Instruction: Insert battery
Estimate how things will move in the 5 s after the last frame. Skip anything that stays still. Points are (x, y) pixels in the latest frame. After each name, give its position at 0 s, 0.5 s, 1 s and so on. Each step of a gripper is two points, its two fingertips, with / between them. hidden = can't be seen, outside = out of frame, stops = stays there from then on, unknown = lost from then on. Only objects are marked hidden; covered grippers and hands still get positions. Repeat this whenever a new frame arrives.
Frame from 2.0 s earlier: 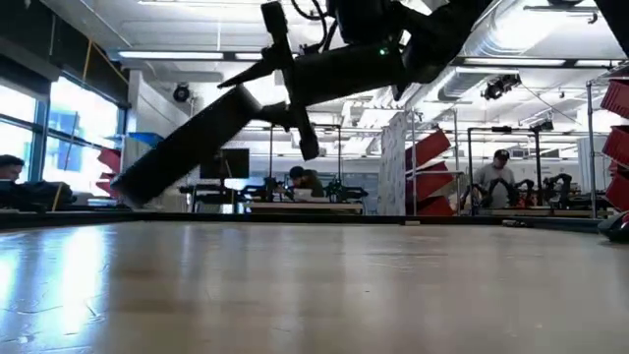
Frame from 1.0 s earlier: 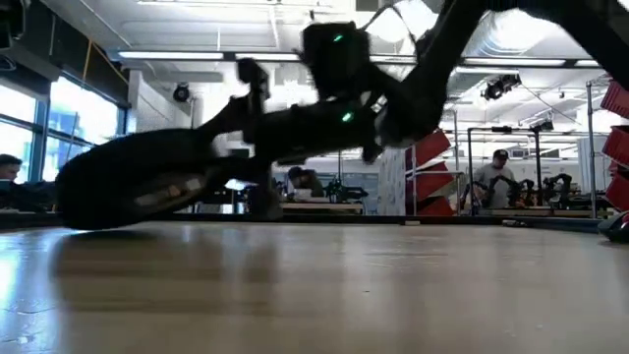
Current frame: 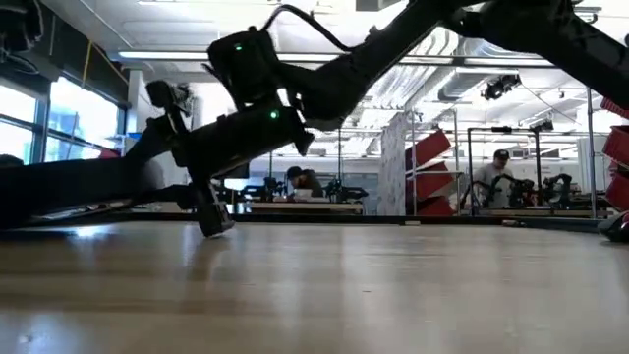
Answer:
round black tray: (55, 192) (58, 202) (75, 218) (117, 219) (137, 219) (149, 219) (138, 219) (80, 219) (47, 219) stops
left gripper: outside outside outside outside outside (165, 25)/(165, 18) (173, 27)/(173, 20) (184, 18)/(184, 11) (210, 23)/(210, 16) (250, 45)/(251, 38) (289, 67)/(292, 59)
right gripper: (118, 165)/(126, 205) (126, 178)/(146, 215) (137, 195)/(173, 233) (186, 197)/(230, 217) (217, 206)/(250, 216) (241, 219)/(255, 222) (229, 235)/(235, 233) (176, 236)/(182, 234) (207, 229)/(217, 227) (312, 214)/(331, 212) (417, 200)/(445, 197)

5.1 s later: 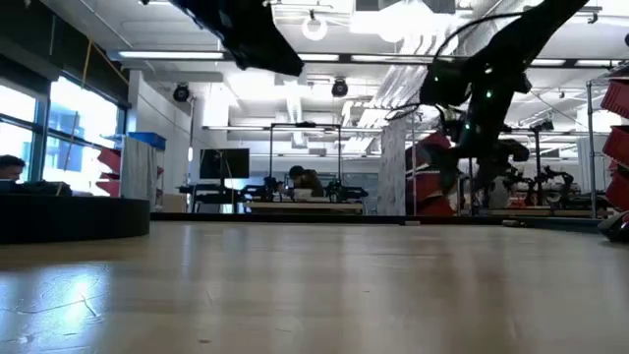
black computer mouse: (620, 227) (620, 227) (620, 227) (620, 227) (620, 227) (620, 227) (620, 227) (620, 227) (612, 226) (530, 172) (485, 123)
left gripper: (300, 73)/(303, 65) (300, 89)/(303, 81) (302, 96)/(305, 89) (308, 89)/(311, 81) (310, 85)/(314, 77) (309, 88)/(313, 80) (308, 91)/(312, 83) (307, 90)/(311, 82) (303, 85)/(307, 77) (291, 82)/(295, 73) (317, 101)/(321, 92)
right gripper: (445, 196)/(476, 193) (475, 202)/(488, 199) (545, 192)/(566, 194) (592, 191)/(624, 189) (600, 203)/(627, 195) (605, 218)/(627, 209) (610, 233)/(627, 223) (611, 237)/(627, 227) (598, 233)/(619, 223) (517, 176)/(540, 166) (476, 126)/(498, 117)

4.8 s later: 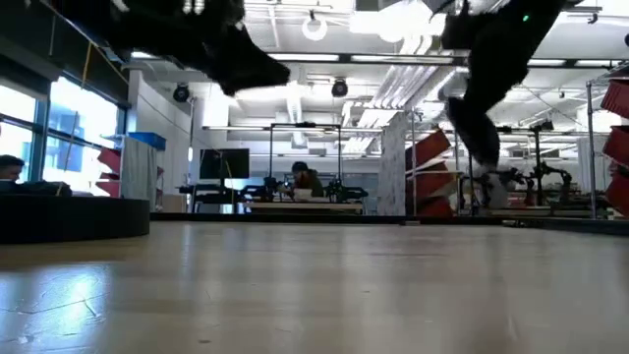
black computer mouse: (476, 134) (498, 106) (496, 161) (446, 183) (396, 204) (384, 214) (379, 219) stops
left gripper: (286, 82)/(290, 72) (363, 129)/(369, 122) (376, 148)/(382, 142) (346, 151)/(351, 145) (315, 153)/(321, 149) (300, 153)/(305, 148) (300, 144)/(307, 138) (299, 145)/(306, 139) (297, 148)/(304, 145) stops
right gripper: (468, 138)/(488, 127) (488, 109)/(511, 101) (486, 171)/(511, 164) (434, 189)/(457, 183) (382, 207)/(402, 203) (367, 215)/(389, 212) (361, 213)/(387, 211) (379, 190)/(404, 191) (458, 206)/(485, 203) (479, 212)/(501, 211) (492, 213)/(503, 213)

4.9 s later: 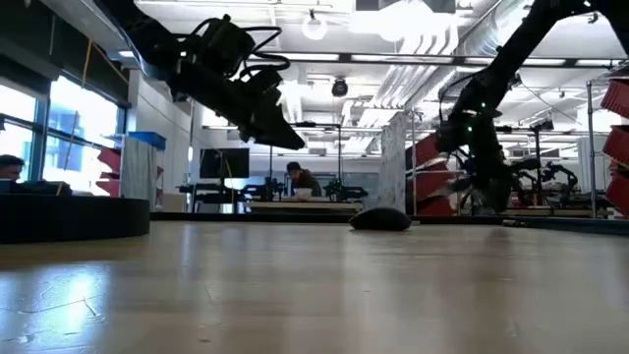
black computer mouse: (379, 219) (379, 219) (379, 219) (379, 219) (379, 219) (379, 219) (379, 219) (379, 219) (379, 219) (368, 220) (342, 220)
small battery: (512, 223) (512, 223) (506, 223) (497, 223) (490, 223) (487, 223) (473, 216) (453, 203) (418, 207) (389, 213) (370, 213)
left gripper: (298, 148)/(305, 145) (298, 148)/(305, 145) (298, 148)/(305, 145) (298, 148)/(305, 145) (298, 148)/(305, 145) (298, 148)/(305, 145) (298, 149)/(305, 145) (299, 149)/(305, 145) (302, 147)/(309, 141) (309, 155)/(314, 150) (303, 179)/(310, 173)
right gripper: (490, 211)/(501, 211) (500, 218)/(508, 217) (496, 220)/(502, 219) (480, 218)/(486, 216) (475, 220)/(487, 218) (478, 224)/(492, 223) (468, 217)/(478, 216) (447, 204)/(455, 203) (414, 208)/(421, 207) (384, 214)/(392, 213) (365, 214)/(373, 212)

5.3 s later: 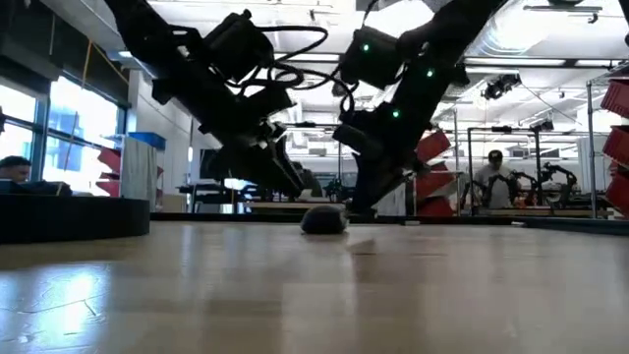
black computer mouse: (323, 220) (323, 220) (315, 220) (307, 220) (301, 220) (304, 220) (303, 220) (301, 221) stops
small battery: (360, 213) (376, 224) (365, 226) (354, 228) stops
left gripper: (295, 198)/(304, 189) (289, 200)/(294, 195) (285, 207)/(294, 198) (281, 214)/(294, 202) (279, 220)/(295, 204) (283, 221)/(297, 205) (279, 225)/(291, 208) (276, 218)/(285, 206) (273, 211)/(280, 205) (277, 207)/(282, 202) (288, 206)/(294, 201)
right gripper: (354, 213)/(363, 211) (371, 225)/(380, 225) (359, 227)/(369, 226) (348, 228)/(358, 227) (339, 229)/(349, 228) stops

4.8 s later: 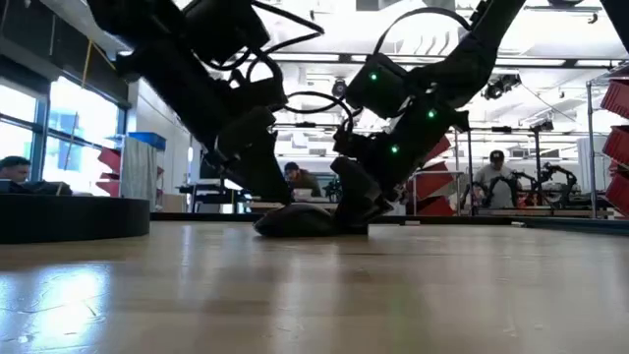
black computer mouse: (298, 221) (298, 221) (299, 221) (307, 221) (307, 221) (307, 221) (307, 221) (302, 217) (267, 151) (225, 69) (208, 37)
left gripper: (286, 206)/(292, 201) (292, 207)/(298, 202) (291, 227)/(300, 213) (302, 230)/(308, 218) (303, 228)/(309, 217) (308, 230)/(314, 219) (309, 230)/(314, 219) (303, 226)/(309, 215) (275, 165)/(274, 139) (241, 91)/(233, 45) (228, 62)/(216, 9)

